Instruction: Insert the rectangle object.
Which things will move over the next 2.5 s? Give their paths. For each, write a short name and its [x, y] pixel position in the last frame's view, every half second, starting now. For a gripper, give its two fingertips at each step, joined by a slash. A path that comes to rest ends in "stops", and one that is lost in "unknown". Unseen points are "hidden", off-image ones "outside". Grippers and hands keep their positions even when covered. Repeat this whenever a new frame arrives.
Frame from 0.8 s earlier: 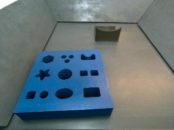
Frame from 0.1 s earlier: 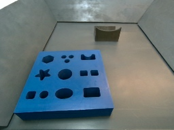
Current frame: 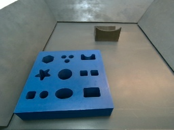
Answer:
light blue rectangular block: hidden [79, 3] [81, 23] [85, 47] [89, 68] [92, 77]
gripper: outside outside [92, 22]/[73, 21] [96, 50]/[79, 50] [97, 70]/[81, 70] [102, 79]/[85, 80]

